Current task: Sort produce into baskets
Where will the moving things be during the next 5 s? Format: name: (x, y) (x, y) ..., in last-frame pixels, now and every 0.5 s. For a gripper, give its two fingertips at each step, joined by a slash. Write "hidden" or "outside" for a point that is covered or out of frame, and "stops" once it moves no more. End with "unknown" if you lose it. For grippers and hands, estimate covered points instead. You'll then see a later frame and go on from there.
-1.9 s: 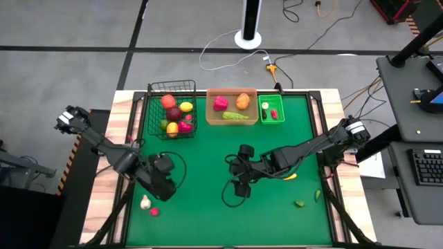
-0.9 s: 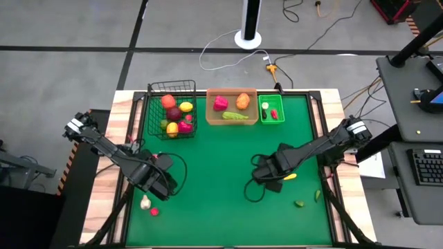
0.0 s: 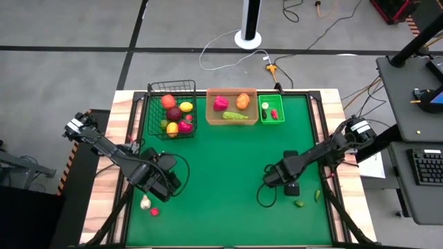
small yellow vegetable: hidden hidden hidden hidden hidden hidden hidden hidden (232, 181) (221, 178) (221, 178)
robot's left gripper: (167, 163)/(173, 171) (171, 164)/(176, 173) (171, 165)/(176, 174) (172, 165)/(177, 174) (174, 162)/(180, 171) (178, 157)/(185, 165) (179, 156)/(185, 165) (179, 157)/(185, 165) (185, 161)/(190, 170) stops
robot's right gripper: (292, 182)/(292, 168) (291, 183)/(291, 169) (290, 183)/(291, 169) (290, 183)/(291, 169) (289, 183)/(291, 170) (288, 182)/(290, 173) (288, 178)/(289, 177) (269, 184)/(269, 183) (228, 180)/(227, 180) (218, 177)/(218, 176) (220, 178)/(219, 177)

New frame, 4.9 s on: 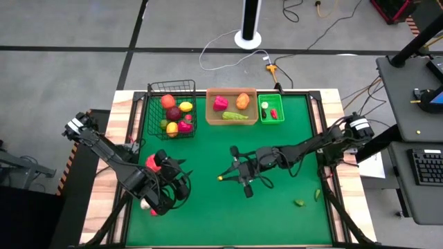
small yellow vegetable: (220, 178) (224, 174) (221, 156) (225, 159) (233, 157) hidden hidden hidden hidden (270, 113) (270, 113)
robot's left gripper: (187, 161)/(193, 170) (187, 161)/(193, 170) (187, 159)/(193, 168) (185, 157)/(191, 166) (181, 155)/(186, 165) (180, 148)/(185, 159) (185, 154)/(190, 164) (186, 156)/(190, 166) (189, 159)/(193, 169) (195, 170)/(198, 181) (204, 178)/(203, 190)
robot's right gripper: (219, 179)/(218, 178) (222, 174)/(222, 173) (220, 157)/(220, 156) (224, 161)/(224, 160) (233, 163)/(233, 162) (255, 121)/(256, 120) (271, 105)/(272, 105) (268, 107)/(274, 104) (255, 129)/(260, 124) (254, 167)/(258, 161) (284, 189)/(290, 183)

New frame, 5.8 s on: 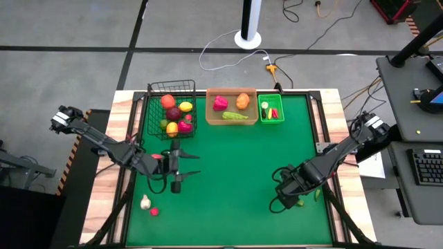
robot's left gripper: (200, 159)/(200, 171) (200, 159)/(201, 171) (200, 159)/(201, 171) (200, 159)/(201, 171) (200, 159)/(201, 171) (200, 159)/(201, 170) (188, 160)/(189, 170) (181, 171)/(182, 181) (160, 193)/(162, 202) (144, 205)/(152, 212) (143, 206)/(151, 213)
robot's right gripper: (295, 198)/(303, 191) (296, 208)/(304, 200) (297, 206)/(305, 199) (297, 207)/(301, 203) (279, 197)/(281, 194) (251, 146)/(252, 143) (268, 104)/(270, 103) (267, 106)/(273, 102) (265, 107)/(273, 102) (263, 109)/(271, 104) (262, 110)/(270, 104)

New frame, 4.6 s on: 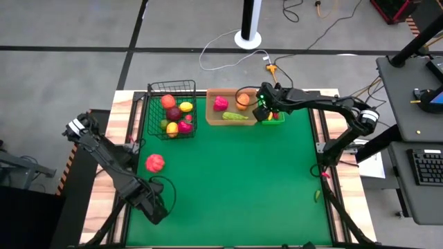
white garlic bulb: hidden hidden hidden hidden hidden hidden (186, 193) (209, 192) (210, 191) (211, 189) (216, 181)
robot's left gripper: (144, 206)/(151, 213) (142, 206)/(149, 213) (140, 201)/(147, 208) (140, 200)/(147, 206) (142, 201)/(148, 207) (146, 203)/(149, 207) (187, 193)/(188, 199) (208, 187)/(207, 193) (209, 184)/(209, 191) (210, 186)/(209, 192) (210, 181)/(209, 190)
robot's right gripper: (263, 109)/(271, 104) (262, 110)/(270, 104) (260, 111)/(268, 105) (260, 111)/(268, 105) (260, 111)/(268, 105) (261, 112)/(268, 106) (247, 120)/(254, 112) (230, 164)/(232, 152) (218, 191)/(216, 177) (215, 189)/(214, 180) (214, 183)/(214, 183)

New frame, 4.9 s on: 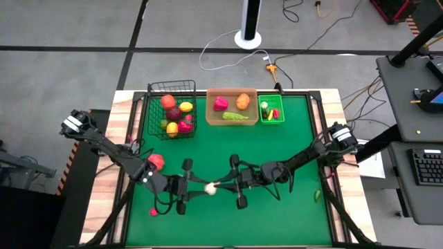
white garlic bulb: (211, 188) (235, 151) (260, 114) hidden hidden hidden (273, 105) stops
robot's left gripper: (210, 185)/(209, 192) (209, 176)/(208, 189) (207, 174)/(207, 187) (207, 170)/(208, 183) (207, 169)/(208, 183) (207, 169)/(208, 182) (175, 169)/(179, 181) (163, 177)/(170, 187) (148, 199)/(155, 209) (148, 202)/(155, 214) (158, 200)/(161, 214)
robot's right gripper: (214, 184)/(214, 183) (214, 181)/(214, 180) (252, 123)/(252, 123) (277, 100)/(278, 100) (271, 100)/(275, 99) (262, 107)/(268, 104) (249, 139)/(253, 135) (251, 146)/(255, 141) (254, 152)/(258, 146) (285, 163)/(290, 158) (310, 187)/(316, 182)

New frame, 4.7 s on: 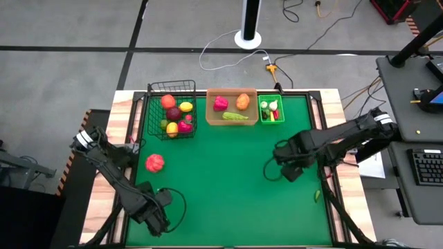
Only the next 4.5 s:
slender green pod: (318, 195) (318, 195) (318, 195) hidden hidden hidden hidden hidden hidden (246, 172)
robot's left gripper: (151, 203)/(156, 216) (162, 196)/(165, 210) (169, 189)/(172, 203) (171, 186)/(173, 199) (172, 185)/(174, 199) (173, 185)/(175, 198) (174, 185)/(177, 198) (175, 186)/(178, 199) (177, 185)/(180, 199) (185, 179)/(186, 192)
robot's right gripper: (300, 171)/(306, 166) (315, 195)/(321, 189) (315, 197)/(320, 191) (323, 197)/(327, 192) (315, 195)/(319, 191) (306, 189)/(312, 186) (307, 193)/(312, 190) (305, 194)/(309, 192) (302, 195)/(302, 195) (258, 186)/(258, 185)

